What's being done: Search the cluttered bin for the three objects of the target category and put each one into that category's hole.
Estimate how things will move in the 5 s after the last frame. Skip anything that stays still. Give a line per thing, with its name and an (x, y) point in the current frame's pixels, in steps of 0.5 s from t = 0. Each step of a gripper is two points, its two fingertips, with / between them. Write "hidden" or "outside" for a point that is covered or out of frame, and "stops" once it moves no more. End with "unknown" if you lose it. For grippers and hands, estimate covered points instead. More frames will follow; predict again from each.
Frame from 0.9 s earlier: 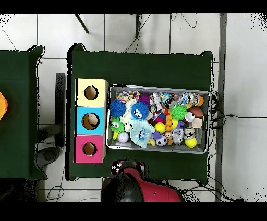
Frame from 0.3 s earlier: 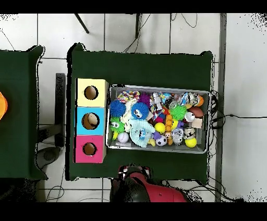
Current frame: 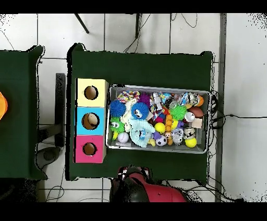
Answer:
gripper: (136, 164)/(136, 164) (134, 166)/(134, 166) (129, 170)/(138, 168) (130, 172)/(138, 170) (130, 180)/(138, 177) (126, 188)/(133, 185) (122, 193)/(129, 190) (125, 188)/(132, 185) (128, 185)/(135, 183) (129, 184)/(136, 181) (132, 183)/(139, 181)

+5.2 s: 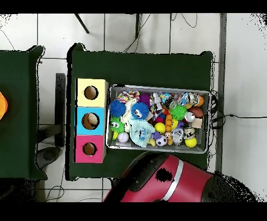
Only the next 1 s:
gripper: (133, 184)/(140, 181) (136, 181)/(142, 179) (137, 180)/(144, 178)

